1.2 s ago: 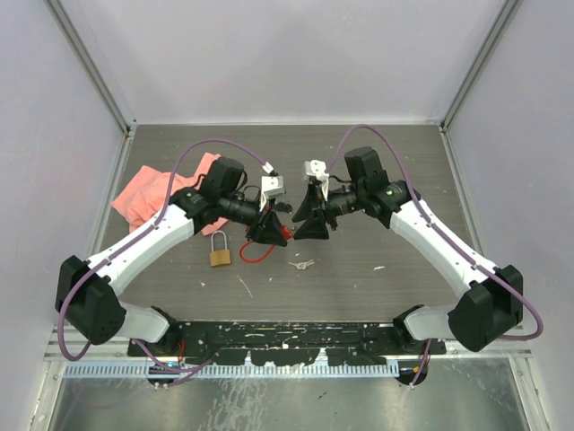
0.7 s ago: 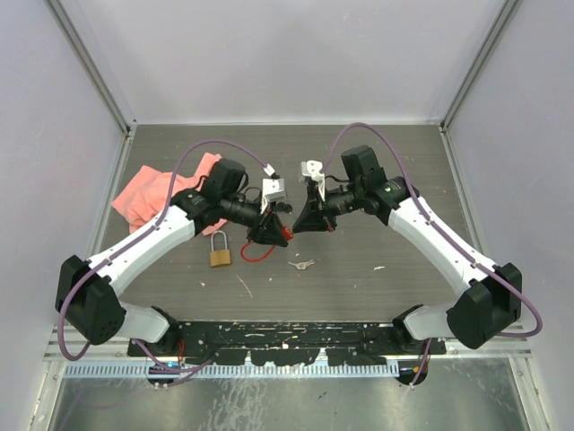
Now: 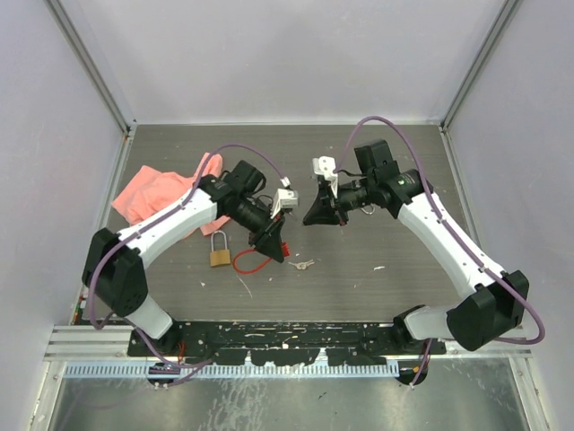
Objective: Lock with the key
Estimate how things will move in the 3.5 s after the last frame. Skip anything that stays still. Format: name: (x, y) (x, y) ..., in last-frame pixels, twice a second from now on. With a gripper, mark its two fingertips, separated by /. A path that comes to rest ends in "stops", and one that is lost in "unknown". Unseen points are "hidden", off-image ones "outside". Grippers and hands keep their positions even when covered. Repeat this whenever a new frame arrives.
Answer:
red cable padlock: (260, 259) (277, 249) (317, 238) (334, 245) stops
robot's left gripper: (282, 255)/(283, 259) (283, 250)/(286, 252) (329, 227)/(333, 227) (324, 212)/(344, 214) (254, 147)/(284, 162) (206, 144)/(238, 166) (202, 160)/(234, 181) (203, 164)/(235, 185)
robot's right gripper: (305, 221)/(305, 220) (326, 227)/(326, 227) (352, 221)/(352, 221) (353, 229)/(359, 225) (365, 175)/(392, 155) (384, 101)/(423, 88) (381, 107)/(418, 97) (379, 111)/(415, 99)

